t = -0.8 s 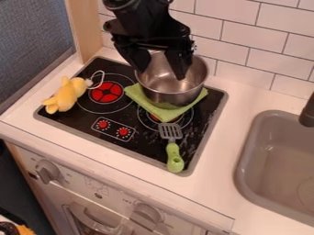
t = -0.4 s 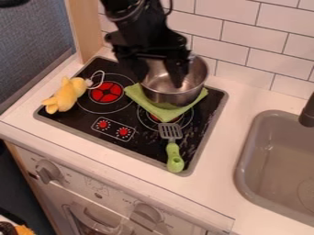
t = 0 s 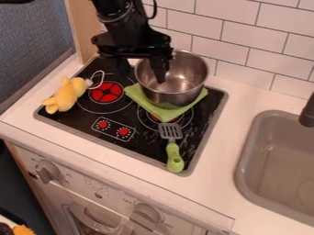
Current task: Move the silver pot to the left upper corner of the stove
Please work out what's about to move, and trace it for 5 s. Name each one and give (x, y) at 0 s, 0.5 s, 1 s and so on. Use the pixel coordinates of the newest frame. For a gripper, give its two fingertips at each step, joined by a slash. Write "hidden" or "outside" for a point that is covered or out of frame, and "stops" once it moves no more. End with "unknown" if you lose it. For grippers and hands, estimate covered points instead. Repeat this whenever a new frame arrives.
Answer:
silver pot: (172, 79) (172, 79) (174, 78) (181, 80) (191, 91) (186, 94) (163, 70) (127, 46) (110, 51) (101, 59) (102, 60)
yellow plush duck: (66, 95) (66, 95) (66, 95) (66, 95) (66, 95) (66, 95) (66, 95) (66, 95) (69, 97) (71, 100) (71, 100)
black robot gripper: (125, 77)/(161, 83) (124, 82)/(160, 85) (128, 88)/(159, 89) (140, 94)/(158, 93) (149, 96)/(157, 96) (145, 96)/(154, 98) (123, 77)/(131, 78) (91, 57)/(98, 57) (77, 62)/(84, 61) (70, 73)/(79, 70) (67, 80)/(87, 71)

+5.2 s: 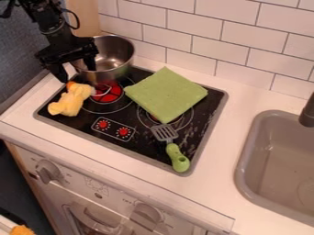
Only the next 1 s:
black robot gripper: (65, 82)/(92, 71) (64, 60)/(94, 52) (63, 38)/(97, 34)

